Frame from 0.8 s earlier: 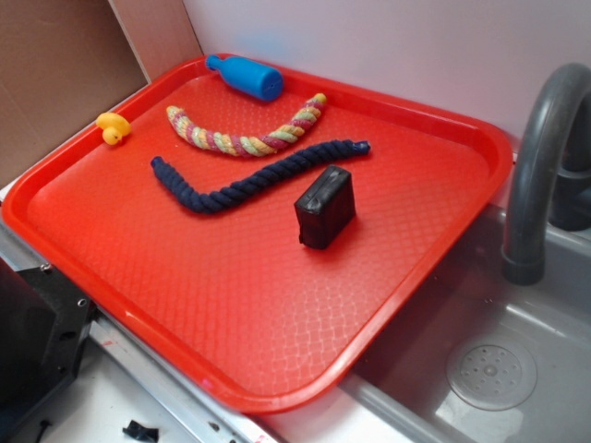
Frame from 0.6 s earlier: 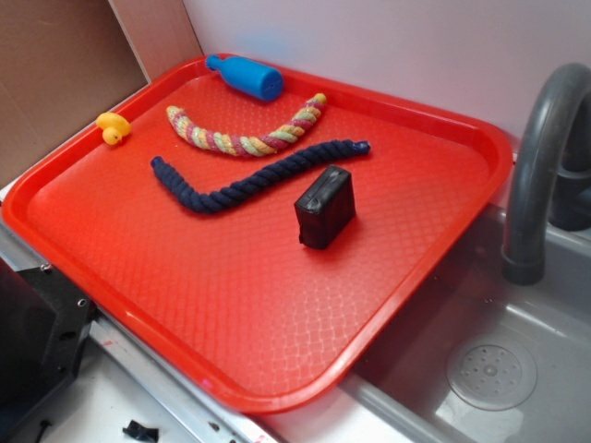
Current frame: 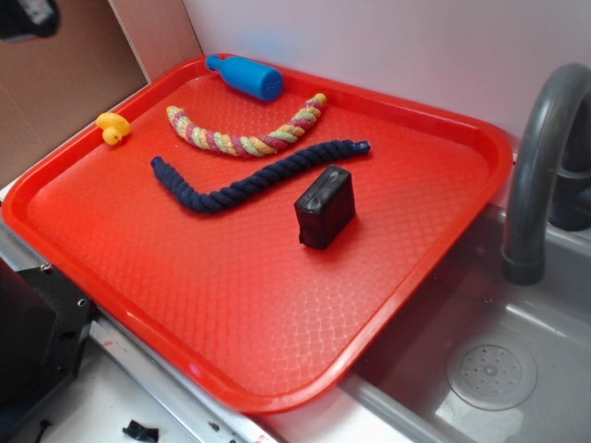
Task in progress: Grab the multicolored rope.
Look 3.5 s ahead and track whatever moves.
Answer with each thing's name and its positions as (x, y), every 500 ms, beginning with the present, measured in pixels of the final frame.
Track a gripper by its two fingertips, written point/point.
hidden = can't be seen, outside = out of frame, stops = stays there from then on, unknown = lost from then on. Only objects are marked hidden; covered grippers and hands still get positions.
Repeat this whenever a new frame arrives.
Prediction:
multicolored rope: (247, 137) (247, 137) (247, 137) (247, 137) (256, 134) (228, 122) (200, 109) (177, 100)
robot's right gripper: outside/(36, 25) (57, 94)/(133, 63) (126, 124)/(183, 84) (178, 151)/(227, 116) (202, 154)/(245, 124) (213, 153)/(237, 137) (198, 114)/(225, 103) (134, 26)/(164, 21)

